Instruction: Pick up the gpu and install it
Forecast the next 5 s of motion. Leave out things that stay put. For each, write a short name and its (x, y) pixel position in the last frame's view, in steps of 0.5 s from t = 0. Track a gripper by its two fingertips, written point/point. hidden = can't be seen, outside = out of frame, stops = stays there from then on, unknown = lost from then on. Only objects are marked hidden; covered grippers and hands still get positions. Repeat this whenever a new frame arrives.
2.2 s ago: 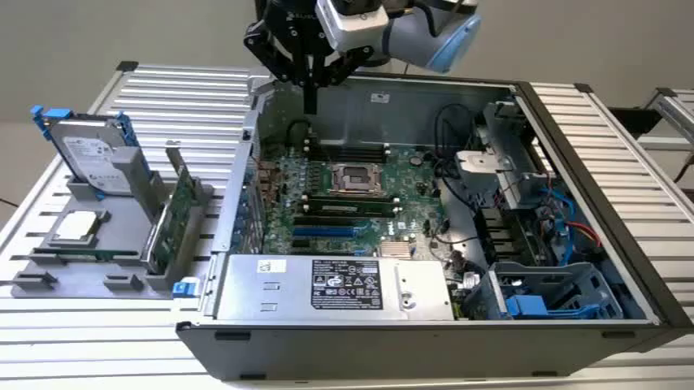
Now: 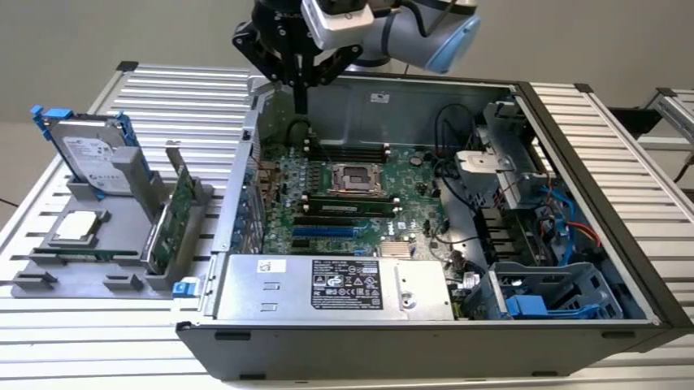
gripper: (301, 109)/(301, 109) (299, 109)/(299, 109) (295, 109)/(295, 109) (293, 109)/(293, 109) (290, 109)/(290, 109) (288, 109)/(288, 109) (286, 109)/(286, 109) (283, 108)/(283, 108) (281, 108)/(281, 108) stops

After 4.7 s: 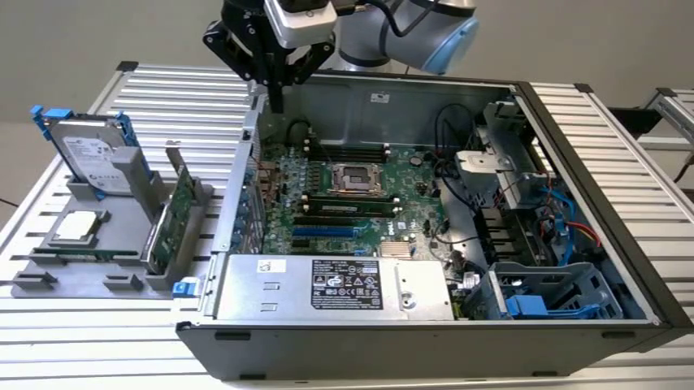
gripper: (278, 108)/(278, 108) (276, 108)/(276, 108) (274, 108)/(274, 108) (272, 108)/(272, 108) (270, 108)/(270, 108) (268, 108)/(268, 108) (265, 108)/(265, 108) (263, 108)/(263, 108) (260, 108)/(260, 108) stops

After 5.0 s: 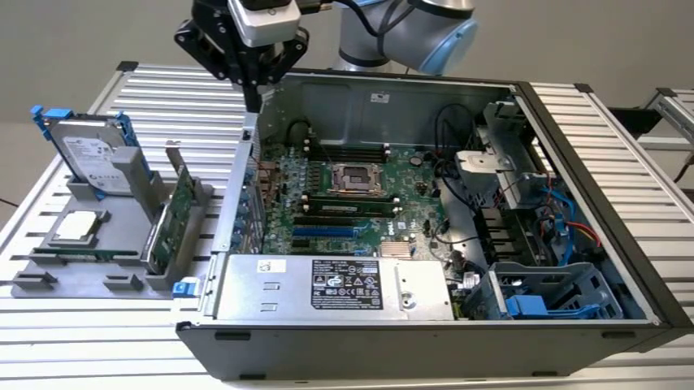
gripper: (254, 108)/(254, 108) (252, 108)/(252, 108) (250, 108)/(250, 108) (248, 108)/(248, 108) (245, 107)/(245, 107) (243, 107)/(243, 107) (241, 107)/(241, 107) (239, 107)/(239, 107) (237, 107)/(237, 107) stops

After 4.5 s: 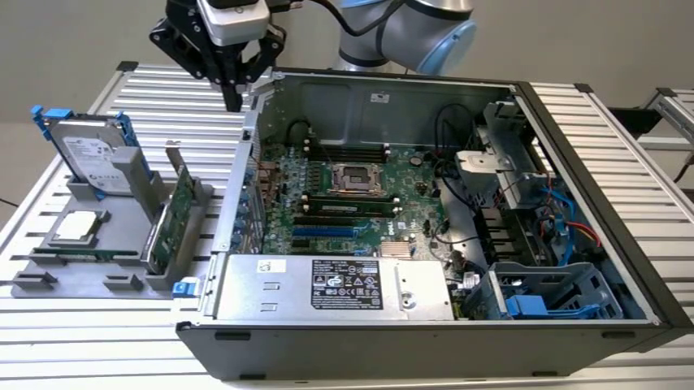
gripper: (235, 107)/(235, 107) (233, 107)/(233, 107) (231, 107)/(231, 107) (227, 107)/(227, 107) (223, 107)/(223, 107) (220, 107)/(220, 107) (216, 107)/(216, 107) (213, 107)/(213, 107) (210, 106)/(210, 106) (207, 106)/(207, 106) (205, 106)/(205, 106)

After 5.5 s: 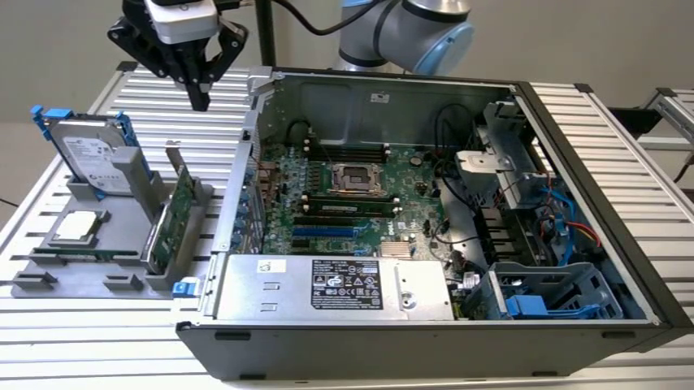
gripper: (201, 106)/(201, 106) (198, 106)/(198, 106) (195, 106)/(195, 106) (191, 106)/(191, 106) (188, 106)/(188, 106) (185, 106)/(185, 106) (181, 106)/(181, 106) (178, 106)/(178, 106) (174, 105)/(174, 105) (170, 105)/(170, 105) (167, 105)/(167, 105)

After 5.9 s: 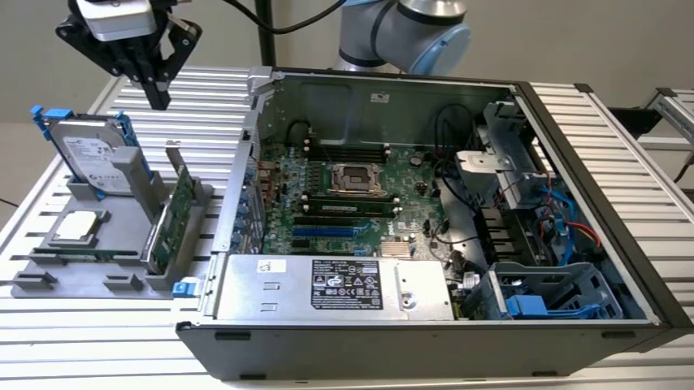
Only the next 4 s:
gripper: (161, 105)/(161, 105) (155, 105)/(155, 105) (149, 105)/(149, 105) (144, 105)/(144, 105) (141, 105)/(141, 105) (141, 105)/(141, 105) (139, 108)/(139, 108) (137, 112)/(137, 112) (132, 116)/(132, 116)

